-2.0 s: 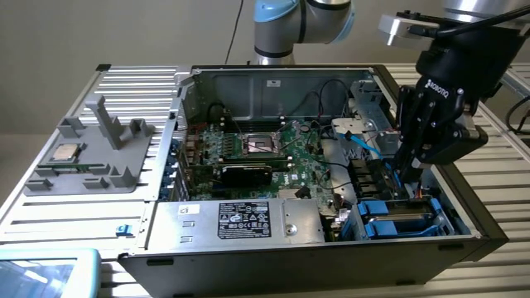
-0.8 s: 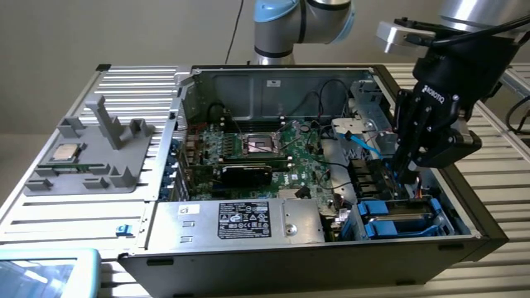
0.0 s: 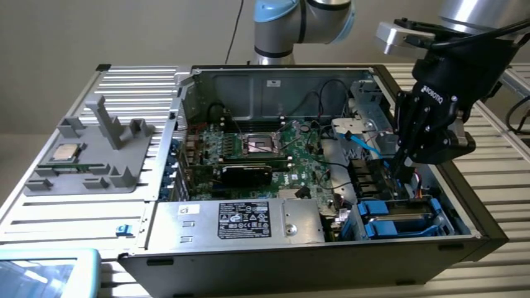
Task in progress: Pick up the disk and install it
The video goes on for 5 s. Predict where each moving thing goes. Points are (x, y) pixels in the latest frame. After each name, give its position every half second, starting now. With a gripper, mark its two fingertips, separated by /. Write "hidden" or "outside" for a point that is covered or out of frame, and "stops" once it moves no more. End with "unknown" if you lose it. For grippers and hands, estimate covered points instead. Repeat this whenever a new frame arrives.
gripper: (399, 172)/(401, 175) (399, 172)/(401, 175) (399, 172)/(401, 175) (399, 172)/(401, 175) (399, 172)/(401, 175) (398, 174)/(400, 177) (398, 175)/(399, 178) (398, 180)/(400, 183) (399, 185)/(401, 188) (398, 186)/(400, 190) (397, 188)/(398, 192)

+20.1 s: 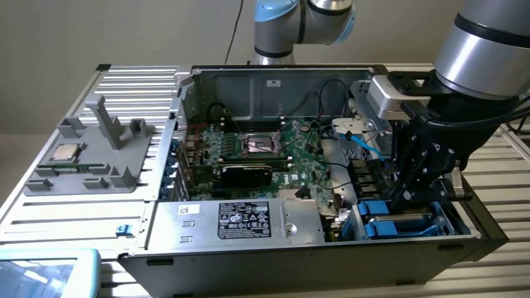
gripper: (399, 198)/(401, 201) (399, 198)/(401, 202) (399, 199)/(400, 202) (398, 199)/(400, 202) (398, 199)/(400, 202) (398, 197)/(401, 203) (399, 189)/(406, 202) (403, 182)/(410, 194) (407, 178)/(415, 189) stops

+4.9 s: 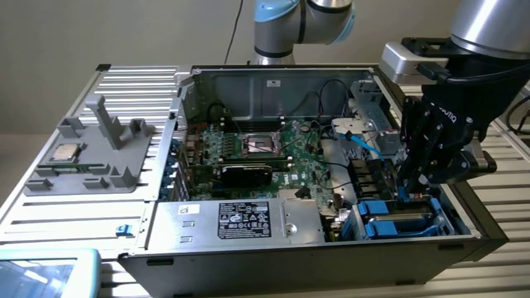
gripper: (408, 177)/(416, 189) (408, 177)/(416, 189) (410, 180)/(413, 186) (412, 183)/(412, 183) (413, 186)/(413, 186) (413, 187)/(413, 187) (408, 180)/(409, 181) (406, 177)/(406, 177) stops

